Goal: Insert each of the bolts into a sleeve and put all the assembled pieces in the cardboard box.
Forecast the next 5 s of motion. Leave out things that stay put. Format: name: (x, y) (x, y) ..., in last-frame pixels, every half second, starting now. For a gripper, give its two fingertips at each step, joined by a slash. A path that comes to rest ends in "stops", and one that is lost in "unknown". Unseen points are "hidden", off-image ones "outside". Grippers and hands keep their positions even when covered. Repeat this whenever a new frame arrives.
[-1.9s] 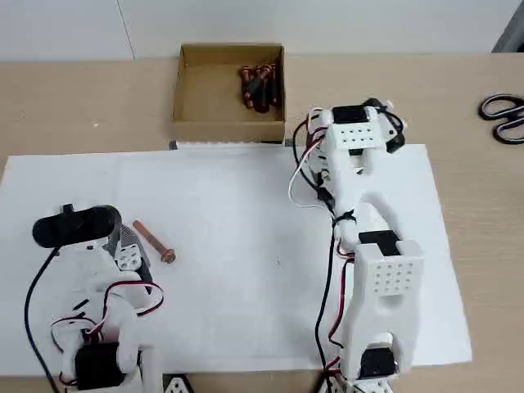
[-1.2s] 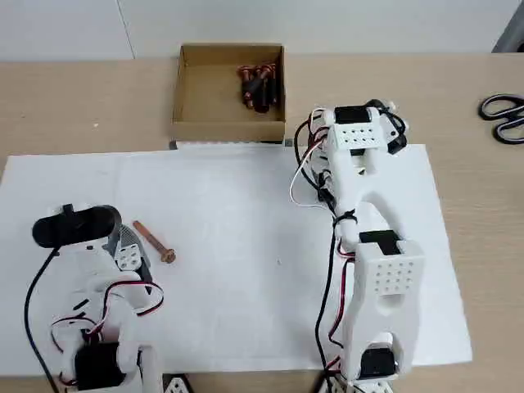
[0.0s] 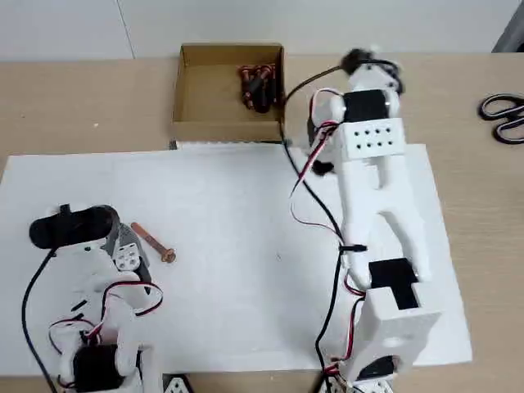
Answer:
copper bolt: (155, 242) (155, 242) (155, 242) (155, 242) (155, 242) (155, 242) (155, 242) (155, 242) (155, 242) (151, 245) (143, 252)
left gripper: (112, 222)/(120, 223) (114, 223)/(121, 223) (124, 196)/(133, 196) (129, 208)/(137, 209) (134, 220)/(142, 222) (130, 227)/(141, 226) (127, 233)/(149, 226) (137, 242)/(183, 228) (139, 250)/(188, 236) (134, 253)/(172, 238) (133, 257)/(154, 246)
right gripper: (327, 156)/(341, 163) (332, 173)/(348, 179) (335, 219)/(350, 223) (354, 230)/(370, 234) (374, 240)/(389, 245) (377, 243)/(393, 248) stops

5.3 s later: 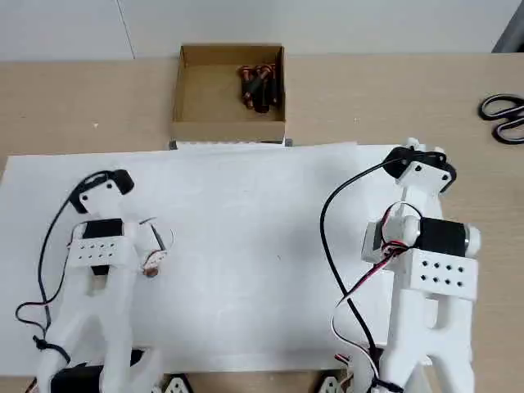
copper bolt: (138, 255) (137, 257) (140, 228) (149, 213) (159, 214) (162, 213) stops
left gripper: (132, 259)/(142, 251) (132, 260)/(142, 253) (136, 233)/(145, 224) (148, 220)/(153, 206) (146, 223)/(158, 198) (131, 216)/(149, 195) (107, 213)/(127, 197) (110, 202)/(125, 202) (125, 188)/(135, 202) (133, 177)/(139, 196) (147, 186)/(146, 215)

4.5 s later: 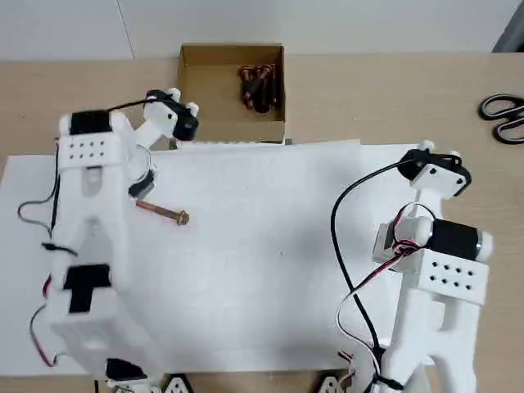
copper bolt: (163, 213) (163, 213) (163, 213) (164, 212) (165, 210) (166, 209) (167, 204) (168, 182) (161, 154) hidden hidden
black sleeve: hidden hidden hidden hidden hidden hidden hidden hidden hidden (386, 245) (354, 244)
left gripper: (133, 177)/(139, 196) (147, 186)/(146, 215) (157, 195)/(152, 231) (164, 200)/(159, 232) (170, 202)/(167, 223) (175, 203)/(174, 216) (177, 198)/(176, 210) (176, 176)/(176, 188) (165, 147)/(173, 155) (164, 173)/(176, 178) (169, 202)/(184, 203)
right gripper: (386, 246)/(401, 251) (386, 246)/(401, 251) (386, 245)/(402, 250) (386, 244)/(402, 250) (386, 244)/(402, 250) (386, 244)/(402, 250) (386, 244)/(402, 250) (386, 243)/(402, 248) (385, 237)/(401, 241) (379, 241)/(397, 244) (344, 245)/(362, 244)

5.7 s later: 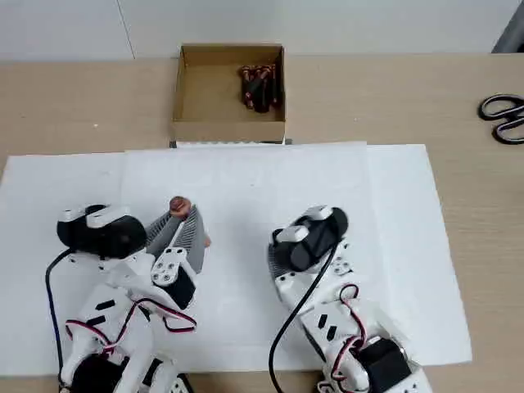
copper bolt: (190, 220) (206, 206) (224, 221) (227, 223) (227, 223) (235, 239) (242, 251) (245, 254) (248, 256) (249, 255) (296, 212)
black sleeve: (280, 241) (255, 258) (254, 250) (254, 250) (246, 257) (246, 257) (246, 256) (246, 257) (248, 256) (249, 255) (296, 211)
left gripper: (177, 209)/(195, 205) (192, 197)/(212, 192) (210, 207)/(230, 205) (213, 210)/(233, 207) (213, 210)/(232, 207) (223, 223)/(242, 224) (232, 234)/(250, 238) (231, 231)/(255, 240) (219, 219)/(252, 236) (202, 199)/(210, 202) (165, 212)/(173, 212)
right gripper: (270, 245)/(287, 235) (246, 262)/(262, 250) (242, 254)/(260, 242) (242, 254)/(260, 242) (235, 262)/(252, 250) (237, 261)/(254, 245) (238, 260)/(255, 242) (238, 260)/(255, 243) (239, 257)/(257, 241) (237, 255)/(258, 240) (283, 212)/(305, 201)

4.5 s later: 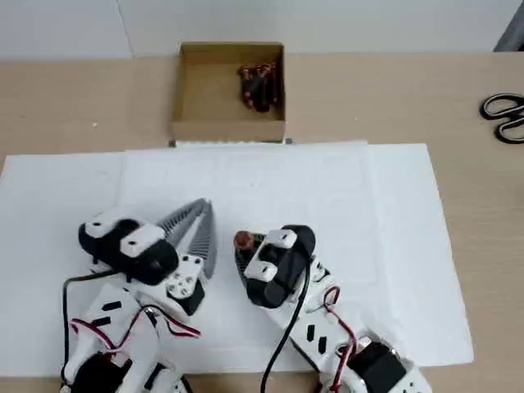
copper bolt: (249, 255) (296, 212) (320, 148) hidden hidden hidden hidden (217, 76) (213, 74) stops
black sleeve: (249, 255) (296, 211) (320, 147) hidden hidden hidden hidden (218, 74) stops
left gripper: (202, 199)/(210, 202) (165, 212)/(173, 212) (156, 225)/(164, 227) stops
right gripper: (237, 255)/(258, 240) (283, 212)/(305, 201) (308, 143)/(330, 138) (290, 65)/(310, 60) (263, 46)/(279, 41) (244, 53)/(260, 48) (235, 55)/(257, 48) (234, 49)/(266, 42) (249, 43)/(277, 39) (292, 60)/(310, 59) (334, 47)/(352, 46)

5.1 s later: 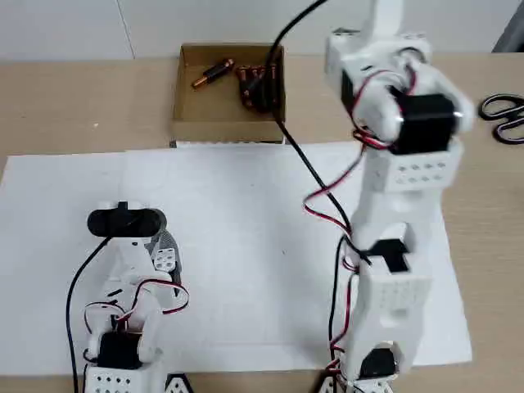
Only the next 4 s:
right gripper: (342, 43)/(360, 41) (369, 140)/(385, 140) (367, 216)/(380, 217) (353, 261)/(363, 262) (350, 272)/(359, 273) stops

